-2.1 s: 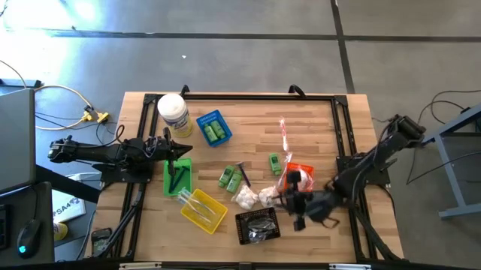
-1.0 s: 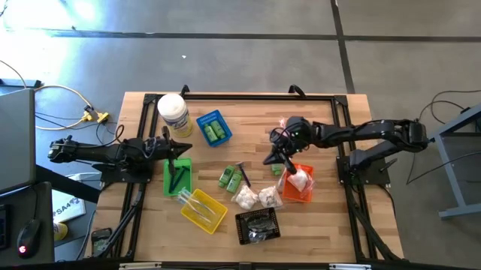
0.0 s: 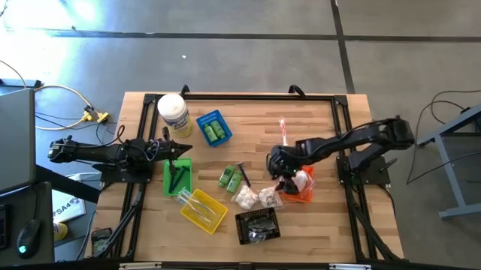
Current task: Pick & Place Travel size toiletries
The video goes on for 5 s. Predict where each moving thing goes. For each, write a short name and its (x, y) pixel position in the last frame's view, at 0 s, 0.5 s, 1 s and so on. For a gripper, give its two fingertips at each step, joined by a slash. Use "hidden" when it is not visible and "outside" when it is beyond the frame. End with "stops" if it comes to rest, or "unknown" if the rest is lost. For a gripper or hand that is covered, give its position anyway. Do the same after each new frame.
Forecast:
bag of cotton balls: (269, 197) (269, 196) (268, 196) (266, 194) (266, 182) (287, 171) (299, 175) (300, 179) stops
robot's right gripper: (275, 190)/(272, 181) (272, 195)/(269, 187) (272, 198)/(269, 190) (266, 189)/(266, 188) (265, 178)/(265, 178) (292, 159)/(292, 159) (310, 173)/(310, 173) (304, 179)/(304, 176) (301, 175)/(301, 167) (309, 146)/(309, 146) (317, 148)/(317, 148)

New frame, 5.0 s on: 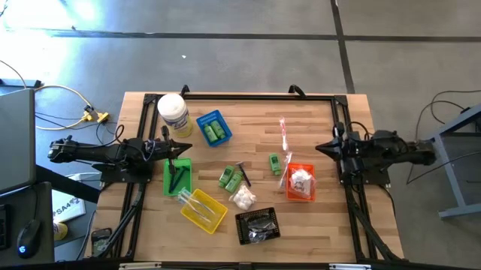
robot's right gripper: (317, 148)/(317, 148) (311, 150)/(311, 150) (306, 154)/(306, 154) (304, 155)/(304, 155) (304, 155)/(304, 154) (305, 146)/(305, 146) (302, 125)/(302, 125) (294, 135)/(294, 135) (280, 136)/(287, 131) (279, 141)/(287, 136) (282, 138)/(285, 136)

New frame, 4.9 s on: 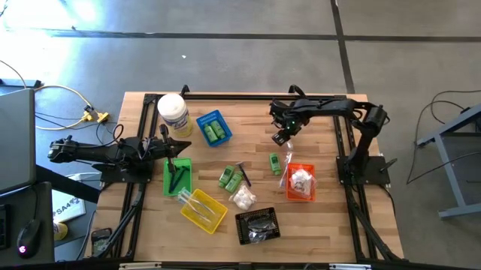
wrapped pink toothbrush: (286, 134) (271, 125) (254, 124) (233, 145) (228, 149) (229, 149) (229, 147) (228, 147) (225, 147) (220, 148) (217, 149)
robot's left gripper: (192, 143)/(192, 143) (191, 143)/(191, 143) (191, 143)/(191, 143) (191, 146)/(191, 146) (195, 143)/(196, 147) (217, 133)/(220, 150) (229, 134)/(231, 153) (228, 139)/(228, 156) (228, 147)/(228, 149) stops
robot's right gripper: (282, 139)/(286, 136) (276, 134)/(276, 134) (255, 126)/(255, 125) (230, 151)/(230, 151) (226, 153)/(225, 152) (225, 152)/(225, 151) (226, 151)/(226, 151) (226, 150)/(226, 149) (226, 150)/(226, 149) (240, 151)/(238, 137) (299, 136)/(298, 135)

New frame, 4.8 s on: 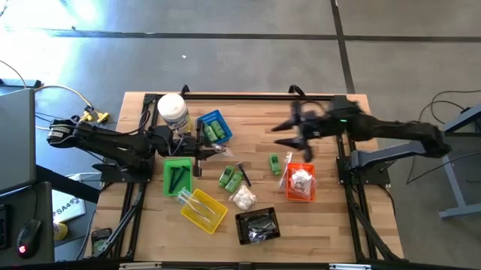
wrapped pink toothbrush: (217, 149) (217, 149) (210, 149) (201, 167) (199, 190) (207, 207) (210, 211) stops
robot's left gripper: (226, 149)/(226, 150) (226, 149)/(226, 150) (221, 150)/(221, 152) (214, 171)/(214, 172) (207, 197)/(207, 198) (212, 205)/(212, 207) (213, 209)/(212, 211) (216, 206)/(211, 216) (201, 191)/(200, 194) (193, 183)/(193, 183) (214, 204)/(213, 208)
robot's right gripper: (274, 140)/(272, 130) (309, 139)/(309, 139) (304, 144)/(304, 144) (301, 150)/(301, 150) (301, 151)/(301, 151) (301, 153)/(301, 153) (301, 156)/(301, 156) stops

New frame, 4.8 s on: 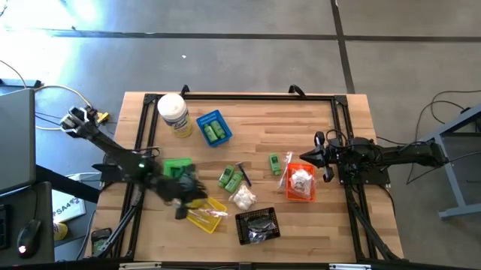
wrapped pink toothbrush: (211, 212) (211, 212) (211, 212) hidden hidden hidden hidden (210, 207) (209, 203) (208, 201) (209, 198)
robot's left gripper: (208, 196)/(207, 196) (219, 207)/(215, 221) (226, 207)/(222, 223) (229, 206)/(225, 221) (227, 209)/(225, 217) (226, 213)/(226, 214) (228, 217)/(228, 217) (231, 225)/(231, 225) (216, 198)/(216, 198) (208, 187)/(208, 187) (211, 191)/(211, 191)

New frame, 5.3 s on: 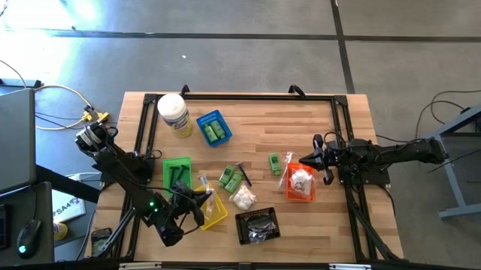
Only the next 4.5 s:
robot's left gripper: (212, 192)/(212, 192) (208, 193)/(211, 197) (212, 196)/(215, 205) (222, 187)/(222, 188) (215, 178)/(217, 185) (208, 179)/(213, 185) (205, 180)/(210, 186) (205, 178)/(210, 184) (208, 180)/(212, 185) (213, 181)/(214, 182)

